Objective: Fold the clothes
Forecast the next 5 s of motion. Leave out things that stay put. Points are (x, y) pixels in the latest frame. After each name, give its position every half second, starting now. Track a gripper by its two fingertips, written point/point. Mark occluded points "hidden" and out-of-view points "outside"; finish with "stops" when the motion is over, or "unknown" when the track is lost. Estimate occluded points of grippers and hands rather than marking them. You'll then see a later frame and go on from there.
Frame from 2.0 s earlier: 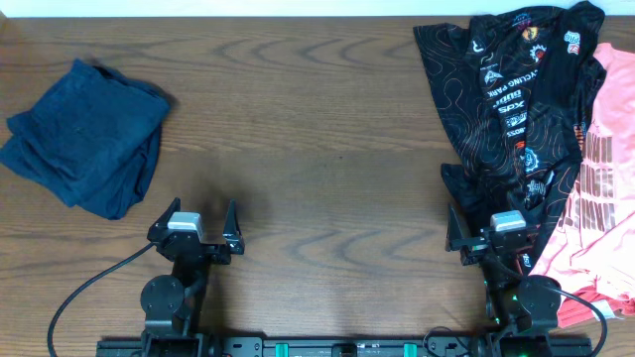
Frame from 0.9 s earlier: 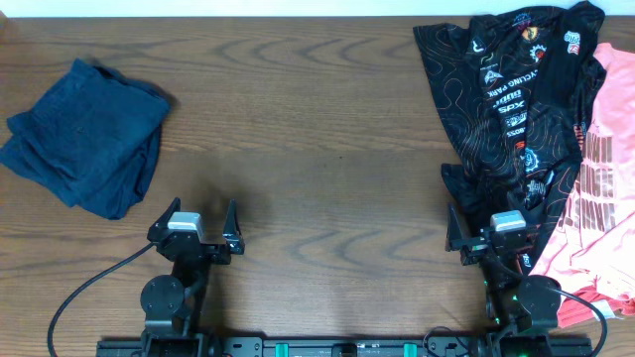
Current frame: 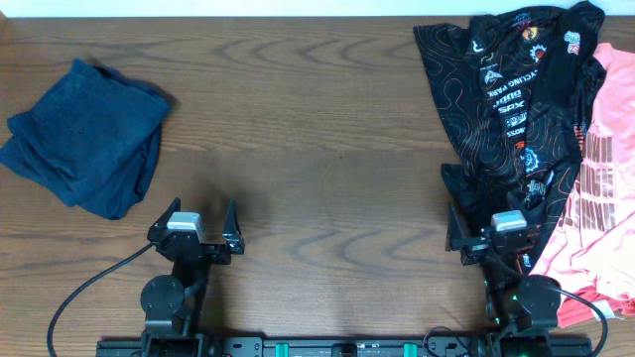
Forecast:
black printed cycling jersey: (514, 121) (514, 121) (514, 121) (514, 121) (472, 127) (430, 132) (397, 137) (397, 137) (386, 132) (342, 113) (343, 113)
robot's left gripper: (182, 201)/(234, 203) (183, 200)/(234, 199) (186, 202)/(236, 198) (187, 202)/(236, 199) (187, 202)/(236, 199) (186, 197)/(236, 194) (203, 196)/(249, 190) (270, 224)/(304, 211) (275, 198)/(276, 198) (152, 100)/(186, 78) (269, 143)/(307, 132)
robot's right gripper: (451, 205)/(506, 195) (465, 193)/(521, 189) (468, 180)/(508, 178) (490, 196)/(490, 196) (459, 154)/(459, 154) (312, 135)/(322, 129) (393, 168)/(441, 164) (452, 181)/(502, 190) (457, 186)/(508, 196) (454, 188)/(505, 198) (453, 189)/(503, 199)

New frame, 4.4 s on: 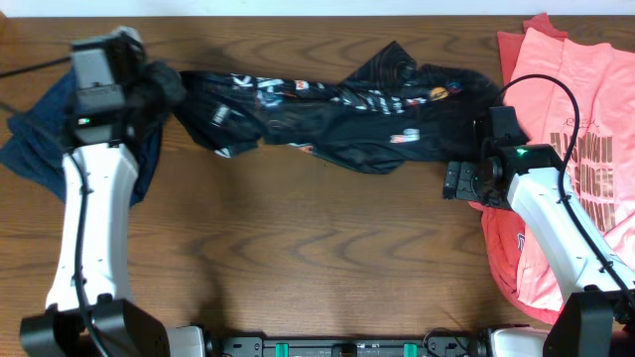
black printed cycling jersey: (342, 113) (343, 113) (344, 113) (344, 113) (344, 113) (344, 113) (344, 113) (344, 113) (336, 126) (322, 148) (321, 153)
robot's left gripper: (165, 84)/(179, 75) (240, 142)/(280, 126) (344, 138)/(378, 139) (361, 155)/(395, 157) (362, 156)/(396, 150) (368, 147)/(391, 141) (375, 155)/(395, 148) (379, 144)/(379, 144) (286, 185)/(287, 185) (254, 242)/(255, 242) (236, 256)/(264, 251)
robot's right gripper: (455, 188)/(505, 198) (453, 188)/(503, 198) (453, 195)/(504, 204) (454, 195)/(504, 205) (454, 196)/(504, 206) (454, 196)/(504, 206) (454, 198)/(505, 207) (454, 197)/(505, 206) (461, 194)/(509, 204) (438, 206)/(479, 214) (416, 203)/(455, 217)

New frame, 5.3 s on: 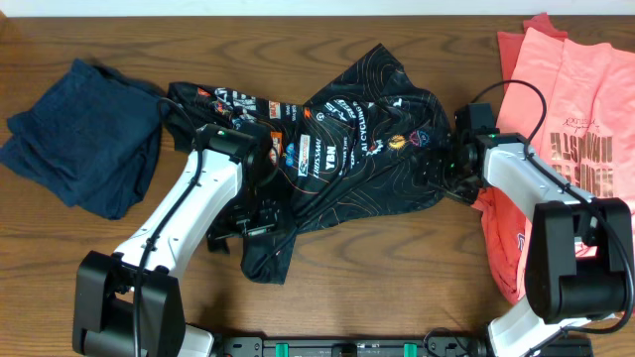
black printed cycling jersey: (319, 155) (321, 155) (322, 156) (324, 151) (330, 143) (326, 167) (316, 163) (327, 141) (340, 118) (347, 133) (345, 135)
robot's left gripper: (232, 250)/(276, 241) (247, 223)/(289, 215) (256, 222)/(286, 215) (267, 221)/(268, 221) (210, 167)/(211, 167) (151, 146)/(152, 145) (170, 73)/(171, 72) outside (179, 61)/(180, 60) (222, 204)/(223, 204) (210, 207)/(211, 206)
robot's right gripper: (421, 181)/(445, 192) (444, 192)/(444, 192) (456, 194)/(456, 194) (459, 203)/(459, 203) (507, 156)/(507, 156) (579, 127)/(579, 127) (540, 89)/(540, 89) outside (555, 85)/(555, 85) (513, 204)/(513, 204) (504, 193)/(504, 193)

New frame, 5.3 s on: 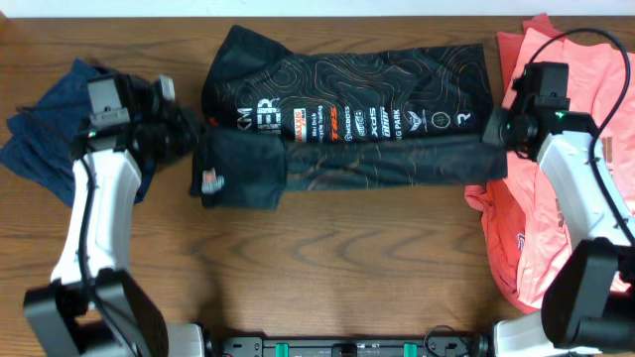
robot's left gripper: (208, 128)/(209, 128) (214, 154)/(237, 133) (194, 179)/(223, 159) (197, 186)/(226, 166) (202, 179)/(230, 160) (207, 182)/(240, 170) (205, 180)/(233, 172) (208, 181)/(231, 175) (201, 186)/(225, 180) (217, 192)/(218, 191) (245, 94)/(254, 91)
robot's right gripper: (499, 130)/(499, 130) (471, 118)/(502, 129) (475, 185)/(495, 191) (535, 201)/(559, 216) (477, 165)/(501, 173) (478, 175)/(503, 183) (478, 176)/(503, 184) stops

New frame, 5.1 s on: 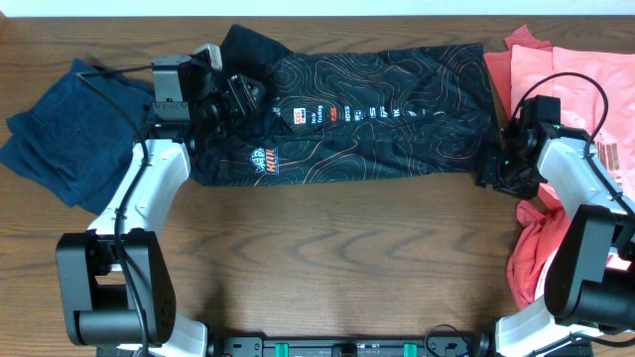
black printed cycling jersey: (343, 116) (343, 116) (343, 116) (338, 120) (332, 125) (335, 152) (340, 177) (343, 190) stops
robot's left gripper: (240, 99)/(262, 90) (194, 164)/(225, 146) (192, 178)/(219, 161) (204, 187)/(205, 186) (199, 196)/(200, 195) (199, 227)/(200, 227) (188, 246)/(196, 242) (180, 170)/(217, 149) (218, 107)/(252, 97) (224, 109)/(251, 103) (243, 116)/(244, 116)
robot's right gripper: (479, 181)/(505, 189) (477, 178)/(507, 188) (477, 179)/(507, 189) (477, 169)/(509, 182) (475, 155)/(499, 168) (493, 188)/(493, 188) (519, 216)/(531, 223) (488, 171)/(522, 186) (464, 168)/(504, 183) (466, 168)/(500, 181) (474, 162)/(505, 174)

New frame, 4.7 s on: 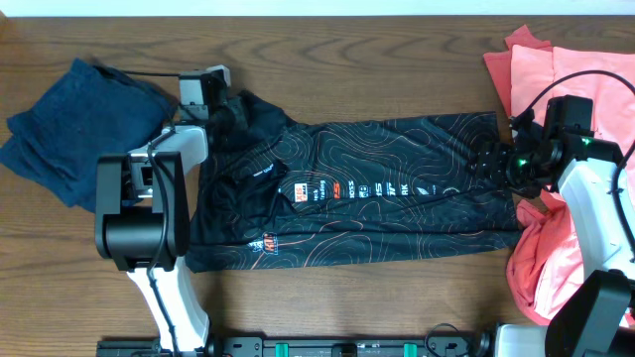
black printed cycling jersey: (343, 190) (343, 191) (348, 195) (351, 202) (352, 211) (352, 219) (349, 225) (347, 229) stops
robot's left gripper: (241, 109)/(243, 109) (239, 111)/(240, 111) (237, 138)/(238, 138) (237, 143)/(238, 143) (230, 149)/(231, 149) (226, 205)/(227, 204) (213, 230)/(218, 228) (198, 235)/(230, 224) (198, 225)/(231, 215) stops
robot's right gripper: (468, 166)/(498, 178) (471, 153)/(507, 162) (464, 120)/(500, 130) (479, 112)/(488, 115) (486, 128)/(486, 128) (517, 182)/(517, 182) (536, 206)/(537, 206) (511, 201)/(545, 207) (488, 212)/(527, 221) (489, 223)/(505, 227) (495, 226)/(495, 226)

